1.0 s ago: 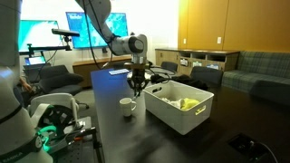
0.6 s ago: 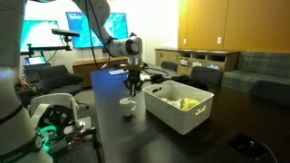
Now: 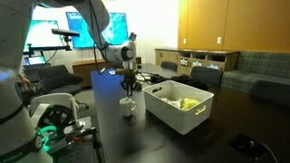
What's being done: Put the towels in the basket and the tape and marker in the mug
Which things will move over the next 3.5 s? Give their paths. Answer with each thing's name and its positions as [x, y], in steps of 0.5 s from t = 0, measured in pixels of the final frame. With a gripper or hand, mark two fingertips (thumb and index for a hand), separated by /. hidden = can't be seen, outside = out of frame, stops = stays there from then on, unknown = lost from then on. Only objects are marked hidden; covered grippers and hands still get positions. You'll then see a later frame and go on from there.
marker with green cap: [129, 95] [128, 94] [129, 97] [128, 100] [127, 103] [128, 106] stops
human hand: [29, 82]/[30, 86] [29, 81]/[31, 86] [29, 81]/[31, 85] [29, 81]/[31, 85] [29, 81]/[31, 85] [28, 84]/[29, 87] [25, 87]/[26, 91] [23, 87]/[24, 91]
gripper: [131, 96]/[129, 96] [131, 93]/[129, 93] [132, 96]/[130, 96] [131, 97]/[129, 97] [132, 95]/[127, 96] [136, 92]/[124, 94] [139, 94]/[126, 95] [126, 91]/[113, 93]

